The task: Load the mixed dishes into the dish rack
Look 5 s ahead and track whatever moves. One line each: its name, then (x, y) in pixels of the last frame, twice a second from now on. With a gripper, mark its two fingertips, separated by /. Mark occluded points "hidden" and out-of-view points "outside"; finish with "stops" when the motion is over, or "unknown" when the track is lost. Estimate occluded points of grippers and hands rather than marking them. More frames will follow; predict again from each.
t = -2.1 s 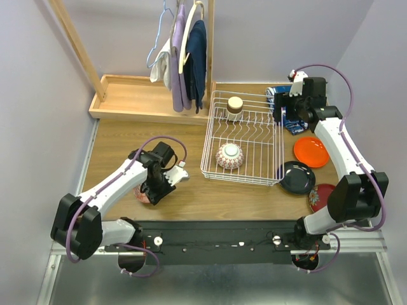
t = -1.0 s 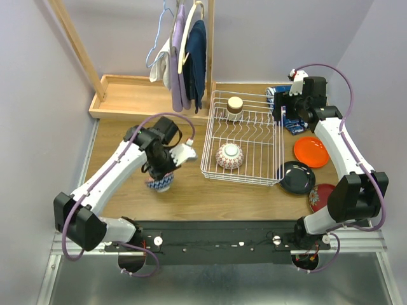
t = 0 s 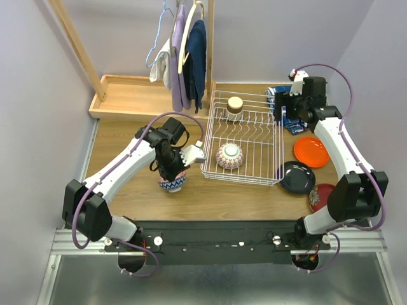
blue zigzag bowl: (172, 180) (171, 186) (171, 187) hidden hidden (263, 137) (273, 143) (270, 143) (270, 146) (273, 148) (264, 155)
robot's left gripper: (173, 181)/(173, 181) (175, 197)/(175, 197) (176, 192)/(177, 198) (175, 188)/(175, 188) (212, 137)/(212, 137) (262, 146)/(262, 146) (276, 138)/(276, 138) (268, 138)/(268, 138) (266, 141)/(266, 141) (271, 143)/(271, 143) (263, 149)/(264, 149)
robot's right gripper: (274, 113)/(294, 110) (274, 114)/(294, 111) (273, 117)/(293, 114) (273, 117)/(293, 114) (277, 116)/(298, 113) (296, 117)/(319, 113) (304, 124)/(328, 120) (303, 126)/(327, 121) (299, 128)/(322, 123) stops

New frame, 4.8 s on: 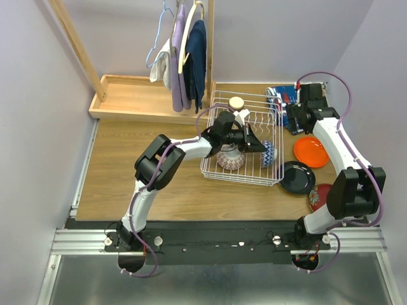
blue zigzag bowl: (268, 154) (258, 156) (248, 158) stops
red and white patterned bowl: (231, 157) (229, 156) (220, 154) stops
orange plate: (312, 152) (312, 152) (312, 152) (312, 152) (312, 152) (312, 152) (312, 152) (310, 150) (298, 145) (305, 121) (307, 89)
robot's left gripper: (266, 149)/(266, 149) (247, 150)/(255, 147) (232, 151)/(243, 152) (247, 105)/(258, 120) (200, 152)/(202, 154) (196, 151)/(198, 153) (196, 146)/(203, 154) (195, 148)/(202, 156) (194, 150)/(201, 158) (191, 157)/(195, 163) (192, 154)/(192, 154)
robot's right gripper: (298, 127)/(321, 122) (296, 126)/(318, 121) (291, 123)/(313, 119) (303, 129)/(324, 129) (308, 151)/(324, 153) (309, 156)/(326, 160) (313, 154)/(331, 162) (311, 156)/(323, 164) (309, 152)/(309, 153) (320, 129)/(320, 129) (322, 94)/(322, 94)

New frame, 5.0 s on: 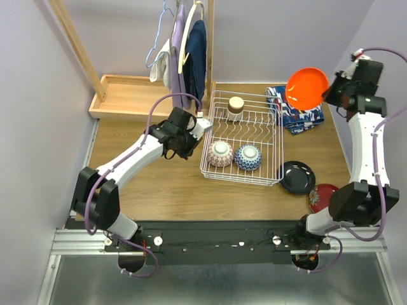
blue zigzag bowl: (248, 158) (256, 157) (261, 156) stops
red and white patterned bowl: (220, 154) (228, 156) (233, 156) stops
white wire dish rack: (244, 137) (251, 137) stops
orange plate: (307, 89) (303, 92) (294, 107) (288, 115) (287, 112) (279, 117) (275, 121) stops
black plate: (296, 177) (301, 175) (305, 172) stops
robot's left gripper: (192, 154)/(192, 154) (210, 163)/(210, 163) (204, 165)/(209, 172) (186, 162)/(193, 170) (182, 162)/(190, 169) (182, 161)/(190, 168) (180, 159)/(189, 166) (182, 160)/(192, 168) (182, 165)/(191, 173) (180, 161)/(188, 170) (177, 161)/(185, 170)
robot's right gripper: (325, 95)/(325, 95) (319, 96)/(319, 96) (312, 108)/(312, 108) (304, 115)/(304, 115) (303, 111)/(303, 111) (290, 114)/(290, 114) (286, 118)/(301, 118) (307, 156)/(324, 155) (311, 169)/(327, 167) (309, 171)/(323, 170) (319, 168)/(319, 168)

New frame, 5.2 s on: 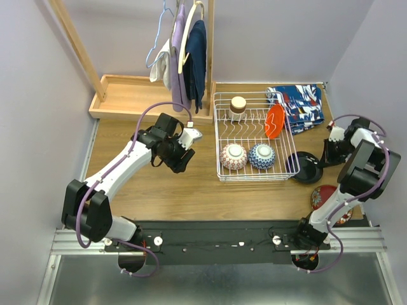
black plate: (304, 167) (311, 153) (301, 123) (289, 91) (275, 95) (268, 100) (265, 106) (266, 118) (267, 122) stops
robot's left gripper: (177, 161)/(184, 170) (177, 161)/(184, 170) (179, 159)/(187, 167) (191, 160)/(191, 160) (197, 158)/(197, 158) (195, 164)/(195, 164) (193, 162)/(193, 162) (191, 161)/(191, 161) (191, 159)/(192, 160) (183, 154)/(191, 161) (178, 165)/(184, 173)
robot's right gripper: (320, 166)/(320, 166) (328, 148)/(328, 148) (349, 117)/(349, 117) (312, 85)/(312, 85) (300, 91)/(300, 91) (290, 99)/(290, 99) (287, 104)/(287, 104) (280, 112)/(283, 112) (271, 113)/(293, 110) (298, 148)/(320, 152) (302, 163)/(322, 169)

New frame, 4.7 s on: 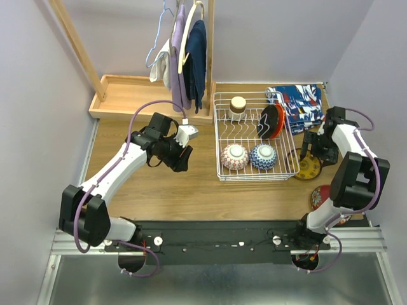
white wire dish rack: (254, 136) (254, 136) (253, 136) (248, 137) (246, 137) (248, 137) (252, 137) stops
yellow patterned plate: (304, 164) (304, 164) (301, 162) (300, 151) (302, 123) (292, 99) (278, 102) (275, 109) (273, 111) (266, 116) (261, 122)
robot's left gripper: (180, 161)/(187, 169) (177, 166)/(184, 173) (176, 166)/(183, 173) (176, 167)/(182, 174) (178, 168)/(185, 174) (200, 164)/(200, 164) (213, 168)/(213, 168) (203, 169)/(206, 173) (192, 166)/(196, 171) (186, 168)/(190, 173) (187, 160)/(193, 165)
robot's right gripper: (301, 160)/(321, 165) (308, 163)/(326, 171) (307, 161)/(317, 167) (310, 156)/(310, 156) (326, 130)/(326, 130) (315, 93)/(315, 93) (296, 102)/(296, 102) (289, 105)/(289, 105) (287, 107)/(287, 107) (278, 112)/(278, 112) (270, 115)/(285, 113)

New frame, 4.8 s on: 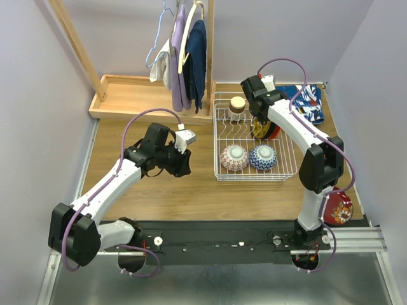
red floral plate: (332, 205) (332, 205) (332, 205) (332, 202) (328, 196) (319, 193) (319, 193) (319, 193) (317, 195) (319, 173) (313, 133)
robot's left gripper: (185, 167)/(190, 171) (192, 142)/(199, 150) (207, 144)/(212, 155) (200, 154)/(205, 165) (198, 158)/(203, 169) (197, 158)/(202, 169) (202, 159)/(207, 170) (203, 160)/(208, 171) (203, 161)/(207, 172) (202, 162)/(207, 173) (195, 161)/(196, 164)
robot's right gripper: (270, 117)/(280, 116) (311, 124)/(334, 127) (328, 181)/(329, 181) (322, 198)/(322, 198) (324, 165)/(324, 165) (316, 160)/(317, 160) (319, 165)/(334, 162) (321, 174)/(328, 169) (326, 191)/(328, 188) (330, 173)/(330, 173) (339, 130)/(339, 130)

